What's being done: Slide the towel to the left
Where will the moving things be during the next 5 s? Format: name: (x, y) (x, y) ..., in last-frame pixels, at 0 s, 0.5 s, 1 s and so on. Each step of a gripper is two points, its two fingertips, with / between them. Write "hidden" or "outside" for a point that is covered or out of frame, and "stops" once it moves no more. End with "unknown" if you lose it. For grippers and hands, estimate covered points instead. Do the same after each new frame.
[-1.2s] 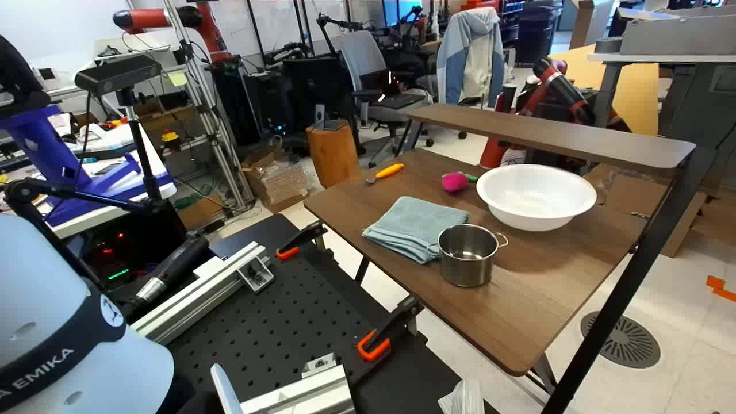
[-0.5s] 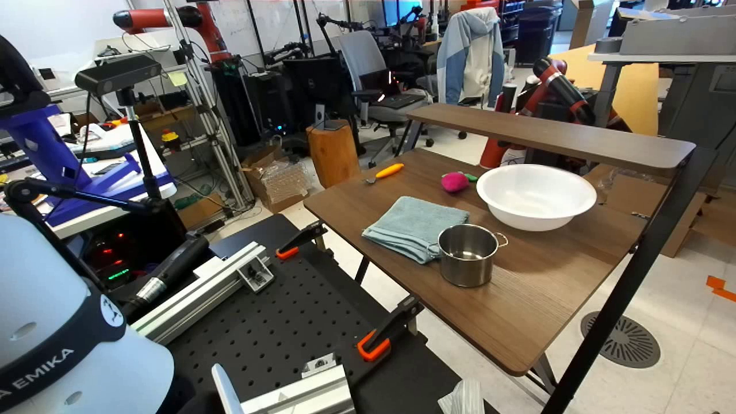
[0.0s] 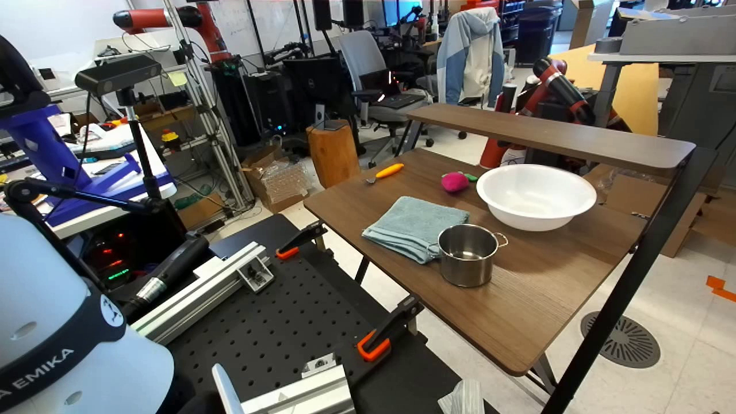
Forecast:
folded light blue towel: (415, 228) (415, 228) (415, 228) (415, 228) (415, 228) (415, 228) (415, 228) (415, 228) (410, 226) (392, 217) (371, 205)
gripper: (355, 22)/(326, 27) (394, 104)/(368, 96) (422, 140)/(397, 128) (439, 181)/(414, 165) (443, 185)/(419, 169) (432, 191)/(409, 175) (424, 211)/(403, 196) (432, 226)/(410, 210) (427, 231)/(405, 216) (407, 224)/(384, 214) (386, 210)/(363, 204)

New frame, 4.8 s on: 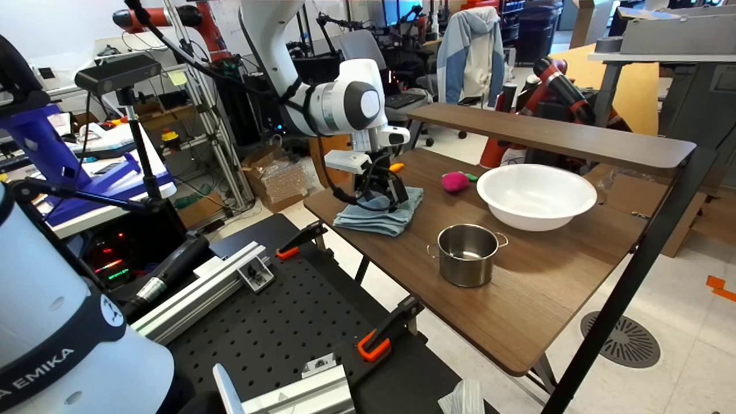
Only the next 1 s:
folded light blue towel: (379, 209) (360, 199) (355, 195)
gripper: (394, 216)/(371, 209) (372, 203)/(349, 199) (370, 198)/(348, 194)

